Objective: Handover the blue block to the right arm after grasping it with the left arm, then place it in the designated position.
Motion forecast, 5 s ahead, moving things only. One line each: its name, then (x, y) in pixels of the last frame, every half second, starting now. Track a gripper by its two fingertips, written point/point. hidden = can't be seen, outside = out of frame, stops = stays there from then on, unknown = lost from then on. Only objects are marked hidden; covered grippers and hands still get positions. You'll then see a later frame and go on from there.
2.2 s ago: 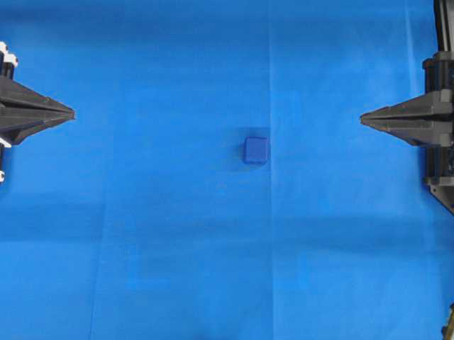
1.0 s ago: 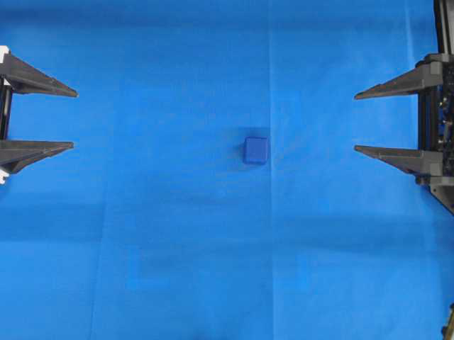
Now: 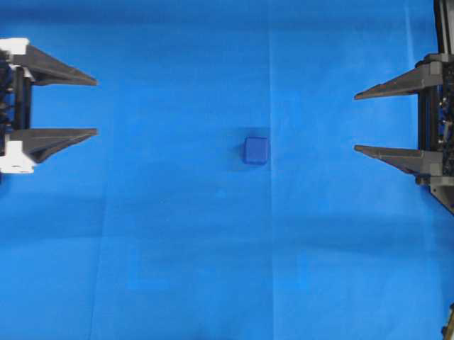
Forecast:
robot's left gripper: (96, 76)/(93, 138) (177, 69)/(180, 128) (260, 61)/(267, 120) (279, 65)/(286, 121) (271, 100)/(275, 153) (271, 105)/(275, 158) (271, 105)/(275, 158) (271, 105)/(275, 158) (272, 110)/(276, 161) (262, 131)/(268, 175) (258, 140)/(262, 182)

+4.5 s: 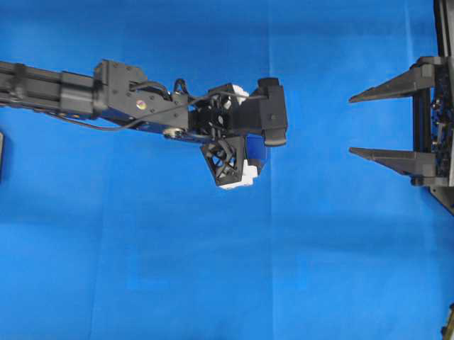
blue block: (256, 151) (256, 151) (256, 150) (256, 148) (254, 140) (255, 131) (254, 124) (254, 124) (251, 124) (229, 124) (214, 125)
robot's left gripper: (263, 130)/(268, 175) (258, 140)/(262, 182) (259, 146)/(261, 170) (257, 145)/(260, 169) (258, 129)/(262, 157) (263, 123)/(265, 155) (262, 115)/(263, 148) (262, 115)/(263, 148) (260, 115)/(262, 149) (245, 116)/(244, 152) (213, 111)/(211, 150)

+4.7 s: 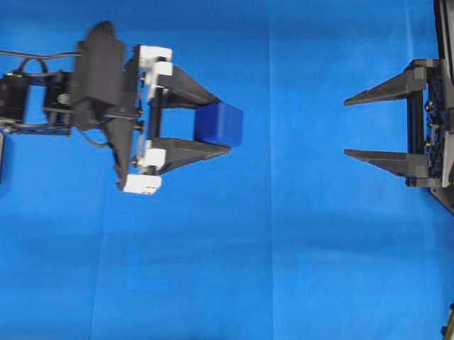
blue block: (219, 125) (212, 125) (205, 126) (200, 127) (200, 127) (200, 127) (200, 127) (200, 127) (200, 129) (199, 131) (198, 133)
robot's left gripper: (229, 111)/(227, 149) (213, 112)/(210, 151) (213, 112)/(210, 151) (213, 113)/(210, 151) (212, 114)/(209, 152) (212, 114)/(209, 153) (212, 114)/(209, 153) (212, 114)/(209, 152) (212, 114)/(209, 153) (212, 116)/(209, 154) (211, 119)/(208, 157)
robot's right gripper: (352, 159)/(348, 97) (352, 159)/(348, 97) (350, 161)/(346, 98) (349, 154)/(347, 90) (348, 155)/(351, 104) (345, 155)/(350, 120) (346, 155)/(351, 120) (346, 155)/(351, 120) (342, 155)/(346, 120) (302, 158)/(298, 124) (243, 165)/(229, 131)

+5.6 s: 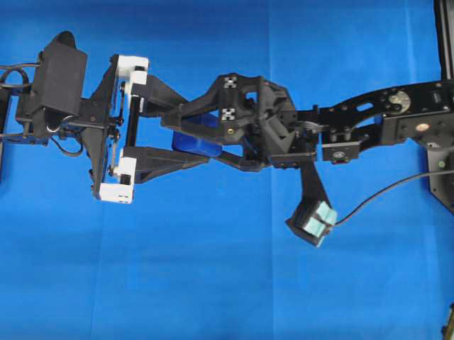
blue block: (197, 135) (195, 135) (199, 132) (201, 131) (202, 130) (209, 132) (218, 135) (283, 137) (303, 137) (304, 136) (306, 125)
robot's left gripper: (210, 121)/(206, 159) (208, 122)/(204, 160) (207, 121)/(204, 159) (207, 124)/(203, 162) (207, 121)/(203, 165) (208, 113)/(201, 180) (208, 113)/(201, 180) stops
robot's right gripper: (185, 159)/(162, 126) (184, 158)/(161, 127) (190, 149)/(179, 131) (190, 149)/(180, 133) (190, 150)/(180, 135) (192, 147)/(183, 130) (199, 150)/(190, 134) (273, 156)/(270, 138) (289, 155)/(288, 136) (290, 157)/(286, 124) (290, 146)/(290, 115)

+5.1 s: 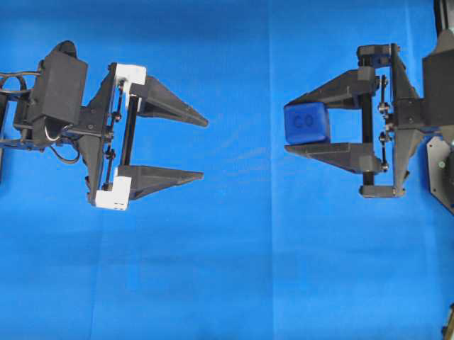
blue block: (306, 123) (308, 120) (308, 120) (308, 120) (308, 120) (313, 120) (331, 129) (332, 131) (328, 134) (301, 143) (265, 148)
robot's left gripper: (206, 116)/(199, 183) (206, 118)/(198, 185) (207, 121)/(198, 188) (206, 123)/(197, 190) stops
robot's right gripper: (290, 144)/(290, 113) (291, 140)/(291, 110) (291, 140)/(291, 110) (291, 140)/(291, 110) (291, 140)/(291, 110) (295, 140)/(297, 111) (312, 147)/(318, 121) (313, 148)/(318, 122) (311, 149)/(316, 123) (280, 152)/(286, 129) (250, 162)/(254, 143)

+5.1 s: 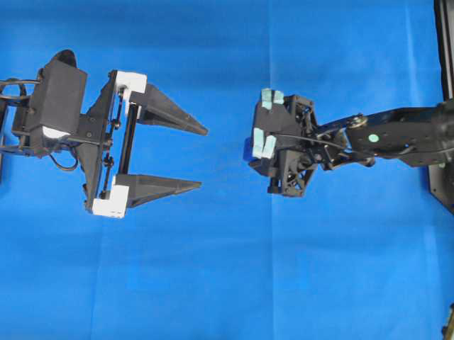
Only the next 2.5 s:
blue block: (257, 149) (252, 152) (251, 152) (250, 154) (249, 155) (247, 157)
robot's right gripper: (247, 165)/(251, 146) (245, 163)/(249, 144) (241, 166)/(244, 148) (239, 176)/(246, 139) (238, 172)/(244, 135) (265, 148)/(274, 106)

